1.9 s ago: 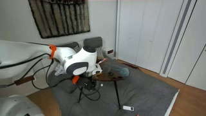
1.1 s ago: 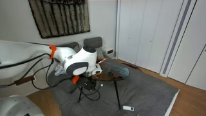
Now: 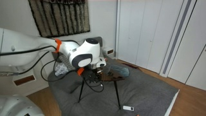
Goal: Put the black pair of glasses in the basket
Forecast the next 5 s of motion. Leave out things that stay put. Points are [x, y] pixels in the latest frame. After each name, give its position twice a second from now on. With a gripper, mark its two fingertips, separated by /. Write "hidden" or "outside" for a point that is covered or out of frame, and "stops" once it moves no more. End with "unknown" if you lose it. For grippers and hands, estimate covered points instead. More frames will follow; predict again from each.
black pair of glasses: [119, 78] [119, 78] [119, 78] [119, 78] [119, 78] [119, 78] [119, 78] [119, 78] [119, 77] [118, 75] [118, 71]
gripper: [97, 82]/[88, 77] [109, 74]/[102, 69] [115, 74]/[110, 70] [115, 74]/[110, 69] [116, 74]/[110, 70] [118, 76]/[113, 72] [119, 78]/[115, 74] [119, 79]/[116, 75] [119, 78]/[118, 76] [118, 76]/[118, 76] [120, 70]/[120, 70]

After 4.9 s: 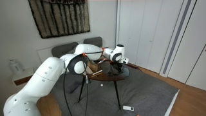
black pair of glasses: [118, 73] [118, 65] [116, 59] [111, 58] [108, 61] [108, 64] [108, 66] [108, 67] stops
gripper: [119, 73]/[119, 73] [121, 61]/[121, 61] [116, 56]/[116, 56] [108, 56]/[108, 56] [108, 58]/[107, 57] [109, 60]/[108, 60] [107, 62]/[107, 62] [107, 63]/[106, 62] [108, 62]/[104, 59] [112, 57]/[106, 54] [117, 68]/[111, 64]

